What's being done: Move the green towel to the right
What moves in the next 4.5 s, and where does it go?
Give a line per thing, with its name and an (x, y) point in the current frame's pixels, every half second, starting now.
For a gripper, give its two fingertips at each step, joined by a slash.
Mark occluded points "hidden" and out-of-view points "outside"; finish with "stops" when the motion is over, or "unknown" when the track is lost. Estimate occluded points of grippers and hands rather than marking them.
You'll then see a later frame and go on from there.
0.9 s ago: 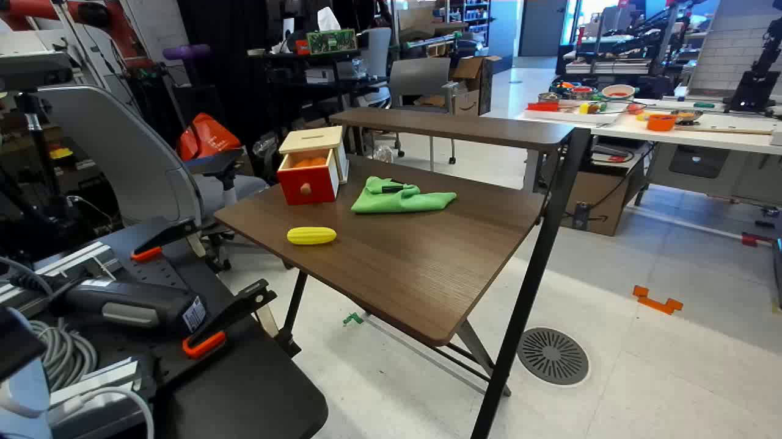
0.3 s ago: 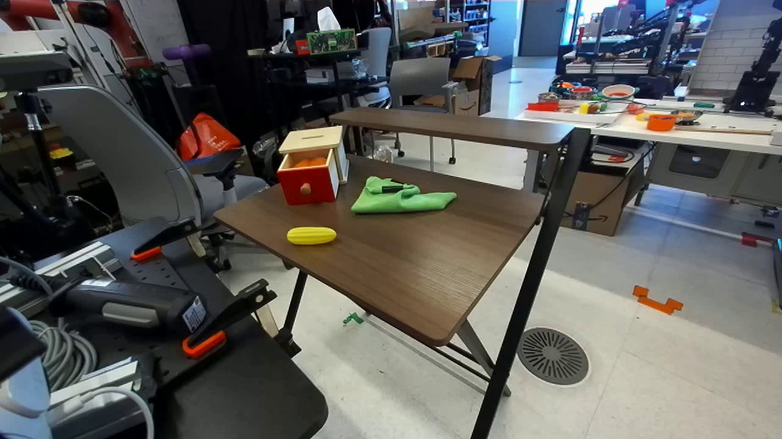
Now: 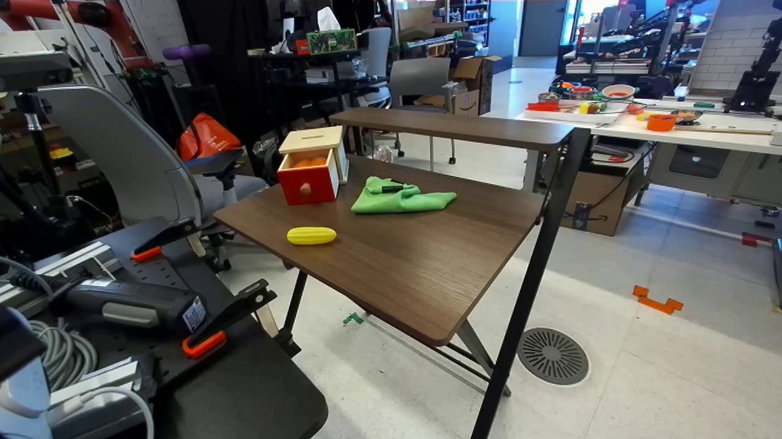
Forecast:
green towel: (401, 198) (401, 198) (401, 198) (401, 198) (401, 198) (401, 198) (401, 198) (404, 202) (416, 220) (421, 248)
gripper: outside (336, 0)/(301, 15) (376, 94)/(342, 93) (386, 135)/(356, 130) (395, 171)/(366, 164) (404, 187)/(375, 180) (409, 200)/(380, 192) (413, 208)/(385, 199) (428, 235)/(398, 222) (433, 265)/(402, 246)

